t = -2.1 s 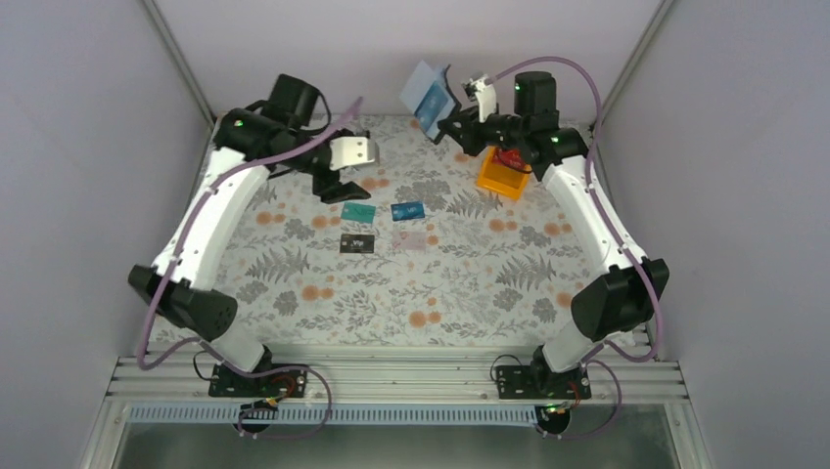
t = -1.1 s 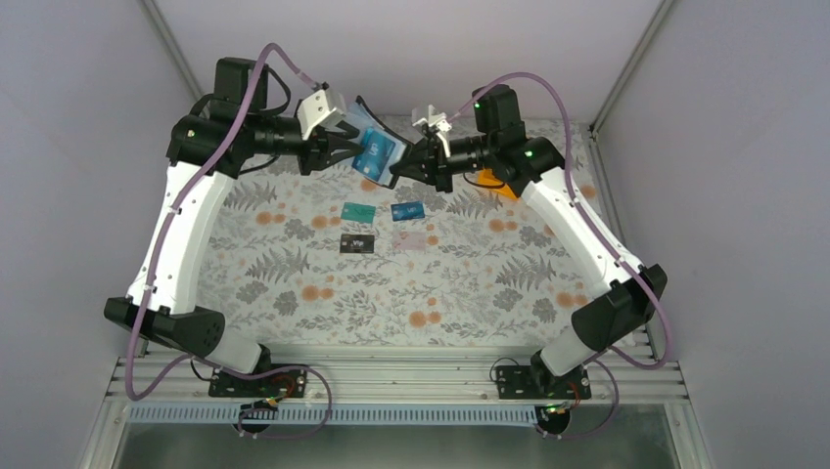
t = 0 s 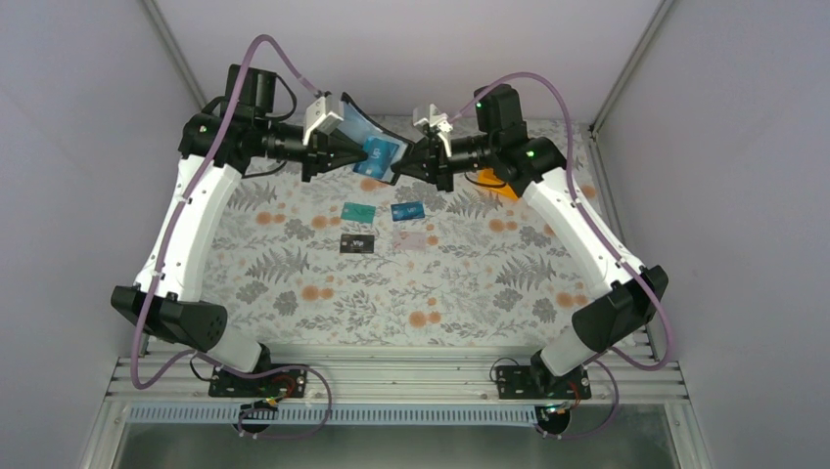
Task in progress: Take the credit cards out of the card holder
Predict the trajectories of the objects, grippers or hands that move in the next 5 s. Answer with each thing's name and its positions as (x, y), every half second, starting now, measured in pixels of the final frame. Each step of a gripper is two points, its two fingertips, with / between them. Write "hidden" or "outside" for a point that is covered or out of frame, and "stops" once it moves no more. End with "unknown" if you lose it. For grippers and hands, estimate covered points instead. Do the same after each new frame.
black card holder with blue sleeves: (373, 143) (370, 141) (372, 140) (372, 139) (373, 141) (375, 145) (410, 130) (446, 115) (475, 104) stops
blue credit card: (376, 157) (365, 152) (355, 148) (364, 149) (367, 154) (367, 158) (378, 165) (390, 172) (402, 188) (412, 215) (409, 216)
robot's left gripper: (366, 154)/(366, 156) (351, 151)/(351, 152) (341, 144)/(341, 146) (354, 148)/(354, 149) (357, 150)/(357, 151) (356, 149)/(357, 156) (350, 149)/(350, 151) (353, 152)/(354, 153) (407, 187)/(407, 188) (412, 214)/(412, 215) (410, 214)/(410, 216)
robot's right gripper: (392, 168)/(392, 166) (395, 164)/(396, 162) (403, 159)/(403, 157) (391, 165)/(391, 152) (385, 152)/(385, 151) (386, 159)/(386, 157) (400, 153)/(400, 151) (457, 117)/(458, 116) (480, 111)/(482, 111) stops

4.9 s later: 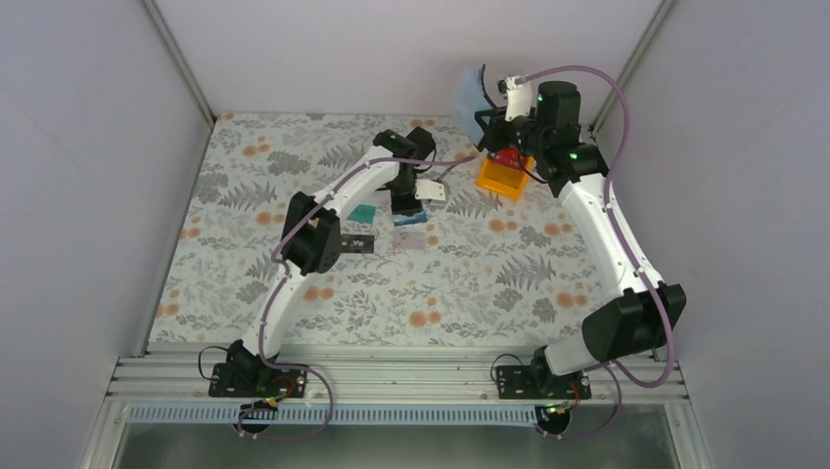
black card holder with blue sleeves: (475, 105) (469, 116) (464, 144) (470, 175) (467, 194) (464, 197) (461, 201) (461, 205) (471, 213) stops
orange bin: (504, 172) (504, 172) (504, 172) (504, 172) (506, 170) (508, 165) (510, 160) stops
robot's left gripper: (410, 214)/(411, 215) (411, 214)/(411, 216) (413, 202)/(414, 213) (414, 183)/(415, 201) (403, 156)/(409, 181) (396, 173)/(411, 194) (383, 178)/(399, 203) (421, 199)/(430, 215) (445, 203)/(455, 214) stops
robot's right gripper: (478, 114)/(480, 113) (476, 114)/(478, 113) (472, 115)/(474, 115) (477, 115)/(478, 114) (484, 131)/(490, 131) (461, 192)/(491, 195) (454, 191)/(485, 192) (458, 198)/(478, 198) (477, 205)/(493, 209) (474, 204)/(486, 208) (474, 199)/(475, 199)

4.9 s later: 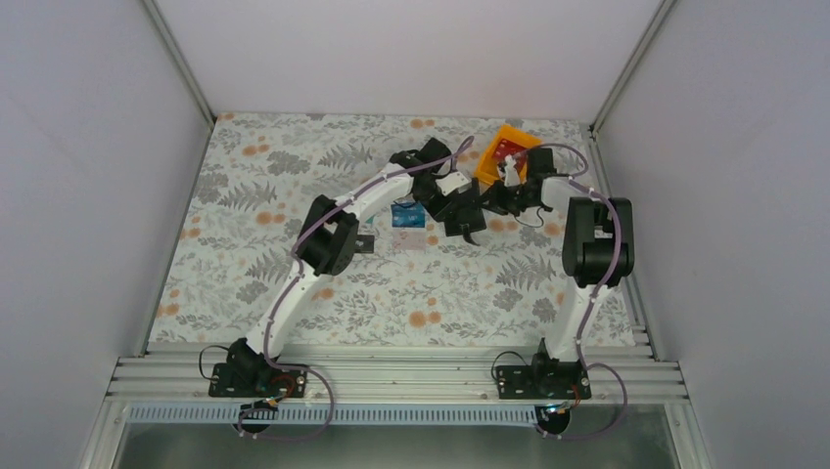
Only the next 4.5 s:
black card holder with blue sleeves: (464, 212) (484, 202) (470, 187) hidden (379, 298) stops
robot's left gripper: (446, 209)/(455, 220) (453, 186)/(463, 207) (296, 117)/(319, 136) (225, 159)/(261, 180) (227, 170)/(262, 192) (234, 172)/(266, 189) (233, 191)/(272, 195) (261, 204)/(301, 207) (250, 197)/(291, 200) (253, 199)/(294, 204)
robot's right gripper: (475, 203)/(476, 204) (490, 183)/(491, 183) (457, 163)/(458, 162) (373, 259)/(373, 258) (378, 324)/(377, 316) (359, 289)/(382, 247) (527, 175)/(565, 184) (532, 207)/(568, 216) (528, 203)/(566, 210) (516, 197)/(553, 196)

